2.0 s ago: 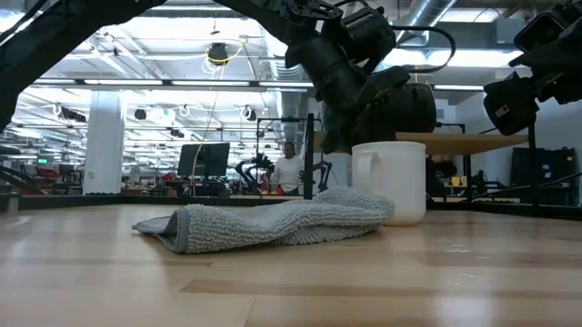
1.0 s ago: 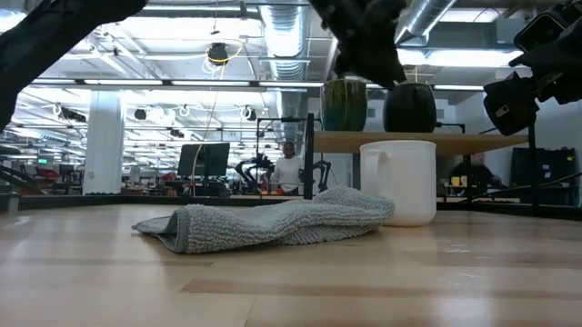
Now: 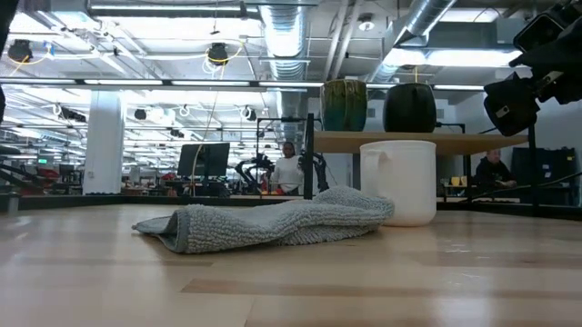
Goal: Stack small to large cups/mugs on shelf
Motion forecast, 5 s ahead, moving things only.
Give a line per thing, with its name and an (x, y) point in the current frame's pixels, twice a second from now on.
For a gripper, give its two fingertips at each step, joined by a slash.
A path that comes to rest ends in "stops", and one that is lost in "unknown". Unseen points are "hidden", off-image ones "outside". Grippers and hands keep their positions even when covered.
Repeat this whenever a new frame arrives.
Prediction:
robot's left gripper: outside outside (172, 50)/(168, 47) (156, 62)/(145, 55) (146, 84)/(134, 79) (143, 79)/(128, 74) (144, 92)/(129, 88) (142, 101)/(127, 97) (142, 105)/(127, 102) (145, 107)/(132, 104) (144, 110)/(131, 107)
robot's right gripper: (521, 63)/(487, 91) (521, 63)/(487, 91) (514, 66)/(483, 93) (493, 74)/(470, 97) (490, 75)/(468, 97) (481, 64)/(461, 86) (475, 51)/(461, 83) (475, 52)/(461, 84) (473, 41)/(463, 69) (437, 29)/(433, 54) (412, 7)/(405, 40)

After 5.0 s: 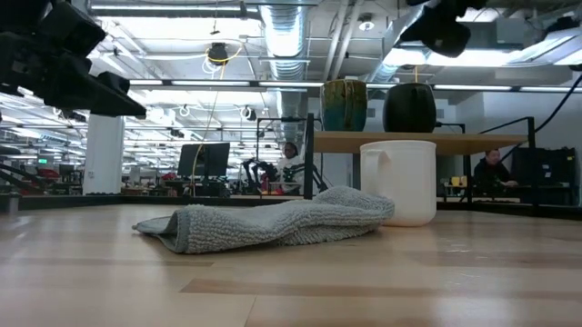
white mug: (398, 183) (398, 183) (398, 183) (398, 183) (404, 183) (412, 181) (408, 178) (414, 175) (430, 154) (453, 106) (488, 79)
robot's left gripper: (144, 110)/(131, 107) (141, 116)/(128, 113) (141, 115)/(128, 113) (141, 115)/(128, 113) (140, 118)/(127, 116) (140, 119)/(127, 117) (140, 119)/(127, 117) (140, 119)/(127, 117) (140, 119)/(127, 117) (140, 120)/(126, 117) (149, 121)/(142, 120)
robot's right gripper: (412, 7)/(405, 40) (405, 69)/(405, 93) (407, 124)/(416, 139) (407, 140)/(417, 155) (412, 172)/(420, 181) (408, 176)/(408, 176) (409, 177)/(409, 177) (409, 177)/(409, 177) (426, 156)/(426, 156) (436, 104)/(436, 104) (481, 78)/(481, 78)

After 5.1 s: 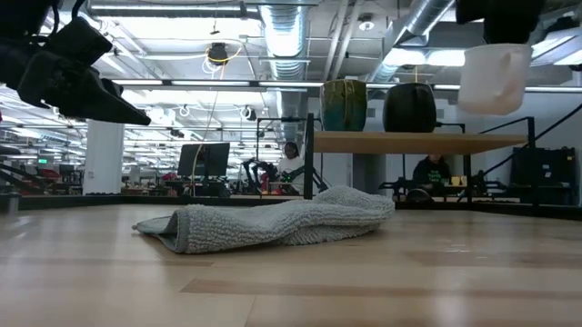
white mug: (494, 79) (498, 89) (475, 83) (471, 96) (466, 108) (464, 114) stops
robot's right gripper: (486, 80)/(486, 80) (493, 87)/(493, 87) (470, 76)/(470, 76) (469, 96)/(469, 96) (461, 103)/(461, 103) (461, 112)/(461, 112) (459, 115)/(459, 115) stops

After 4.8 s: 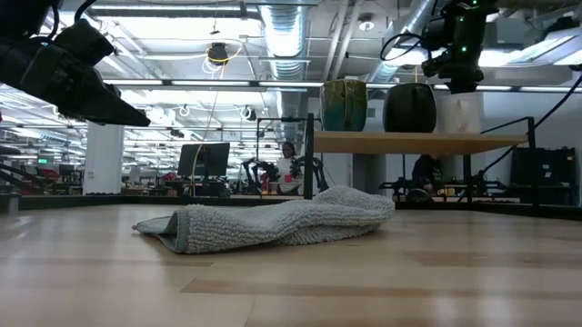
robot's right gripper: (456, 114)/(457, 114) (455, 114)/(457, 114) (449, 114)/(452, 113) (442, 113)/(446, 113) (441, 112)/(445, 113) (440, 112)/(443, 113) (441, 112)/(444, 113) (445, 106)/(448, 107) (448, 87)/(451, 87) (455, 19)/(456, 27) outside/(491, 4)

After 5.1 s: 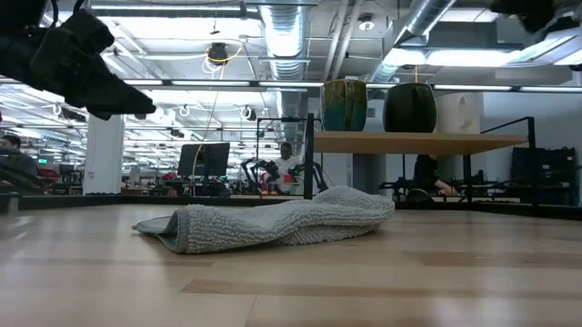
robot's left gripper: (155, 109)/(150, 104) (158, 97)/(153, 91) (160, 89)/(155, 84) (160, 89)/(155, 83) (163, 82)/(158, 77) (168, 95)/(169, 93) (166, 105)/(168, 102) (155, 85)/(156, 82) stops
robot's right gripper: outside/(490, 10) outside/(471, 18) (522, 16)/(488, 40) (533, 23)/(499, 44) (478, 67)/(464, 77) (463, 81)/(451, 89) (463, 82)/(451, 91) (464, 82)/(451, 91) (464, 83)/(451, 91) stops

